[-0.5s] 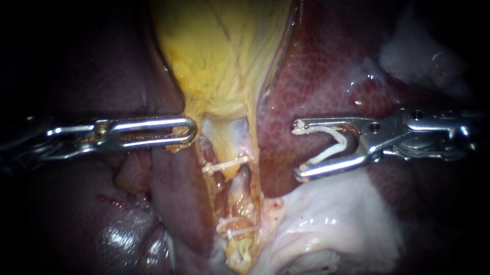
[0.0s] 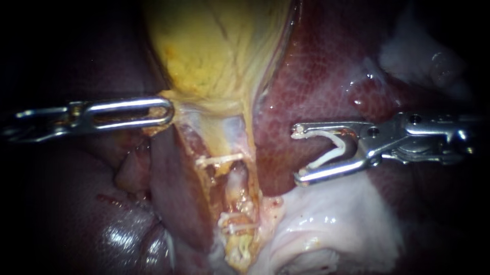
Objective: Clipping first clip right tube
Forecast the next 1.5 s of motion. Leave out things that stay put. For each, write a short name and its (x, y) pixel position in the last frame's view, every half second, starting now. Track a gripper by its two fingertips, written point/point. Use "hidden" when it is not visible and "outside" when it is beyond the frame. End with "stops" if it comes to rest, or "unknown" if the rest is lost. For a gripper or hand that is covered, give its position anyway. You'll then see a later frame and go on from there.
white surgical clip: (322, 150) (284, 177) (260, 198) (256, 213)
left gripper: (173, 109)/(171, 115) (152, 99)/(150, 107) (154, 101)/(152, 109) (155, 103)/(153, 111)
right gripper: (292, 130)/(296, 180) (258, 158)/(260, 202) (238, 182)/(238, 221) (237, 199)/(235, 238)

